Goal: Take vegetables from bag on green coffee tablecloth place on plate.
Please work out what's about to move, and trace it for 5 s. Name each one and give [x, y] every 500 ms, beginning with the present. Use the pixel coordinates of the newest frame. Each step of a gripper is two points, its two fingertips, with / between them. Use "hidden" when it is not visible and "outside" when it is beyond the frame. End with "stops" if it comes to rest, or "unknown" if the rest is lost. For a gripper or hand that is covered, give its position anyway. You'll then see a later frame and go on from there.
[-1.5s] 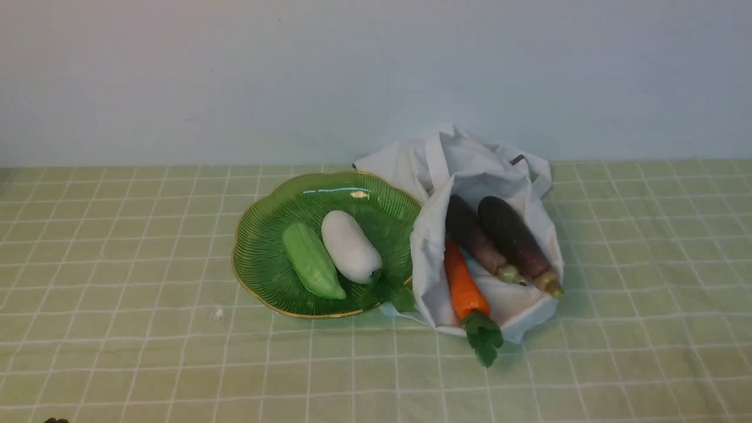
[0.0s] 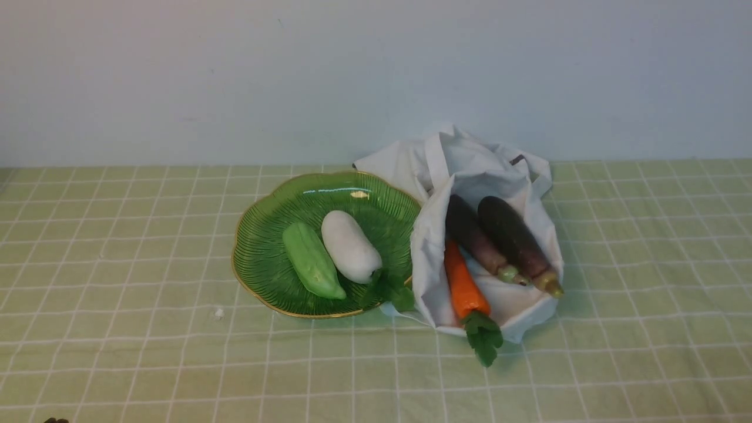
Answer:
dark purple eggplant: [518, 243] [518, 243] [518, 243] [518, 243] [518, 243] [518, 243] [535, 234] [555, 223] [490, 221] [359, 238] [322, 263]
robot's right gripper: outside outside outside outside [725, 310]/[725, 310] [543, 246]/[552, 245] [518, 254]/[547, 249] [537, 258]/[558, 252] [501, 232]/[525, 229] [345, 240]/[368, 238] [338, 247]/[386, 236]

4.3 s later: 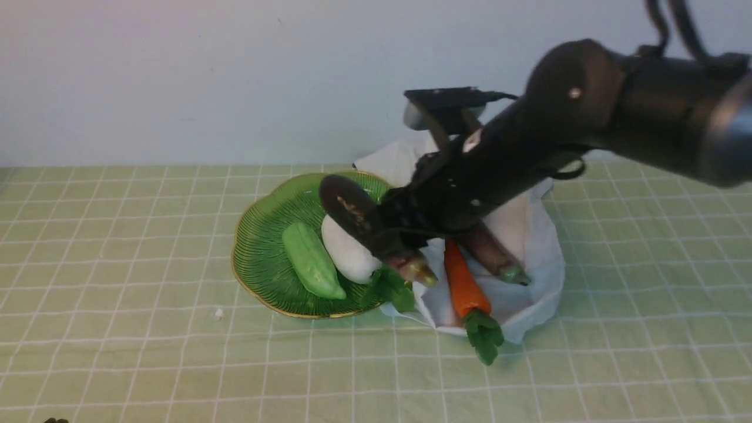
dark purple eggplant: [374, 228] [337, 253] [306, 272] [291, 278] stops
robot's right gripper: [377, 243]/[399, 237] [337, 248]/[369, 244] [362, 174]/[409, 152] outside outside [747, 291]/[747, 291] [707, 370]/[707, 369] [735, 396]/[735, 396] outside outside outside

